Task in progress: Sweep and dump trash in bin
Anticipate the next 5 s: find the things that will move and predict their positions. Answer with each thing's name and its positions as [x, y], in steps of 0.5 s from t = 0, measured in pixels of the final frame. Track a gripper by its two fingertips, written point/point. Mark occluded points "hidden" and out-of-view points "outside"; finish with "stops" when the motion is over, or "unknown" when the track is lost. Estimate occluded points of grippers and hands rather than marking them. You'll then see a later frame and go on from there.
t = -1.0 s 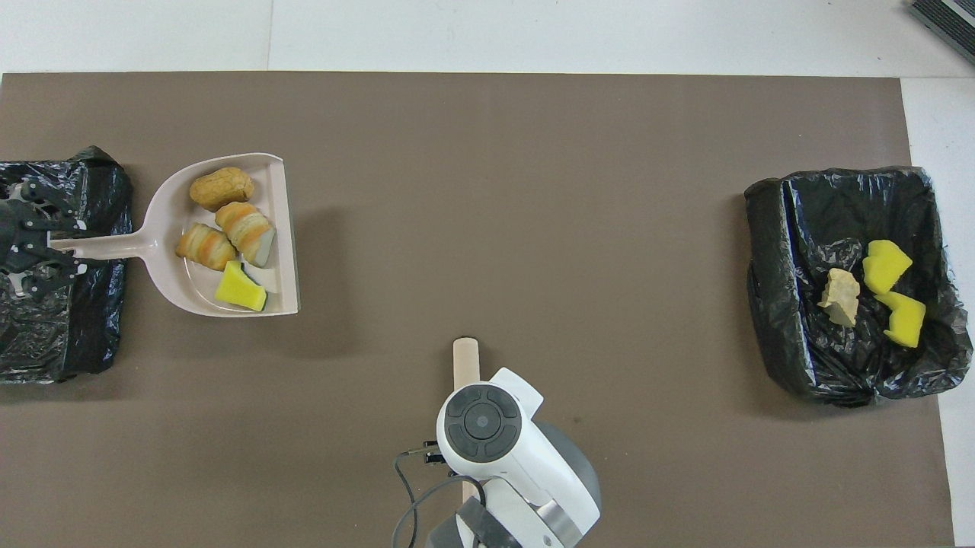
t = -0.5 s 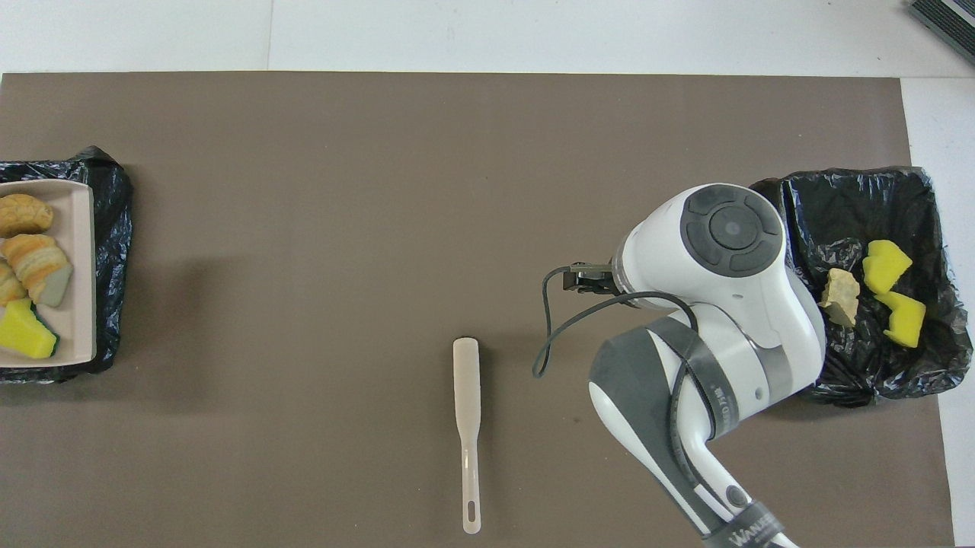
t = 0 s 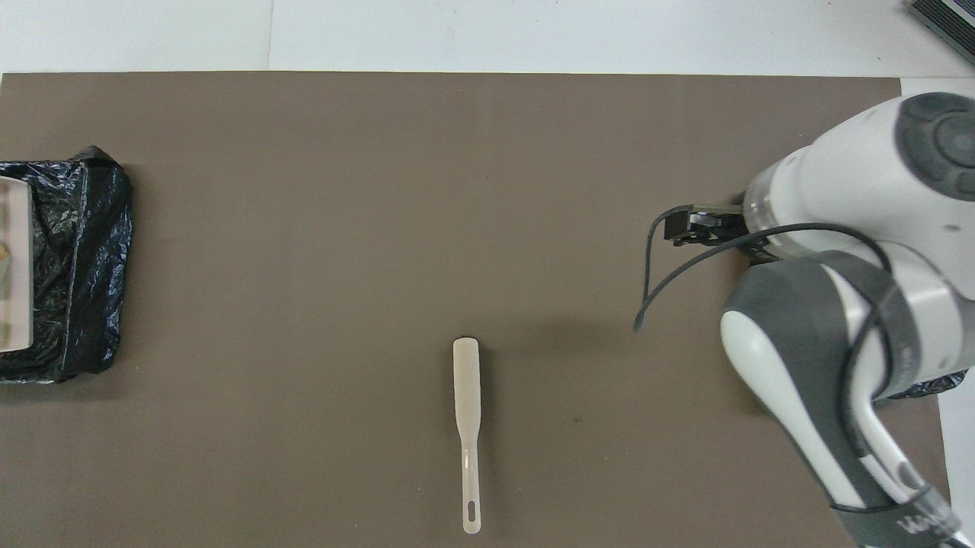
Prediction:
beige dustpan: [3, 265] hidden hidden hidden [30, 215] [108, 198] [158, 192] [327, 179] [413, 196] [433, 202] [467, 234]
large striped bread piece: [2, 268] hidden [34, 257] [34, 257] [34, 257] [34, 257] [34, 257] hidden [34, 257] stops
robot's left gripper: outside outside outside outside outside outside [126, 231]/[113, 212] [281, 235]/[262, 223] [405, 263]/[383, 257] [465, 288]/[445, 286] [476, 291]/[441, 292]
robot's right gripper: [764, 244]/[692, 236] [904, 259]/[822, 250] [944, 271]/[860, 260] [973, 290]/[885, 287] [966, 292]/[879, 288] [966, 292]/[879, 288] [965, 292]/[878, 289] stops

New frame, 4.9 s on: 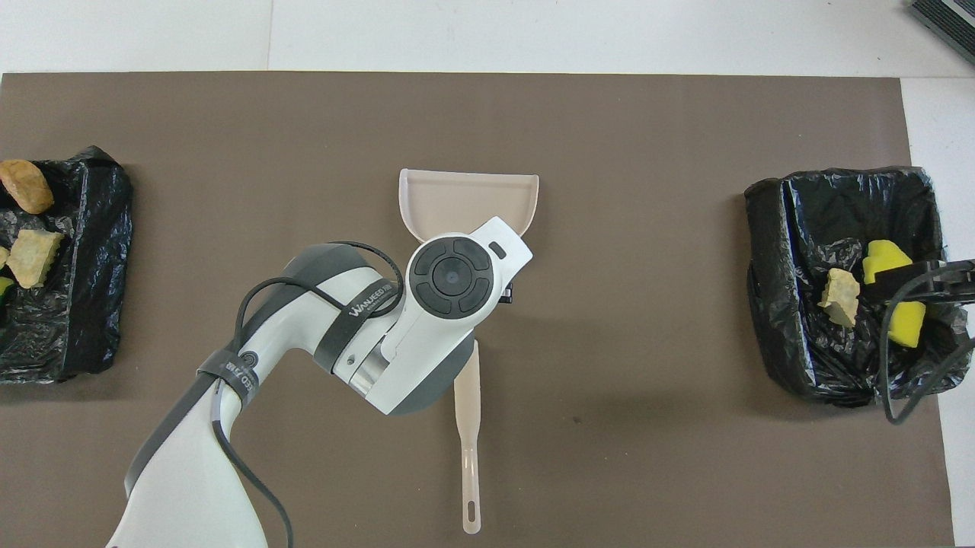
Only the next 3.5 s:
robot's left gripper: [474, 291]/[444, 291] [474, 283]/[415, 287] [399, 243]/[336, 248] [289, 209]/[222, 210] [183, 212]/[112, 208] [172, 222]/[97, 215] [131, 267]/[44, 258] [116, 278]/[31, 276]

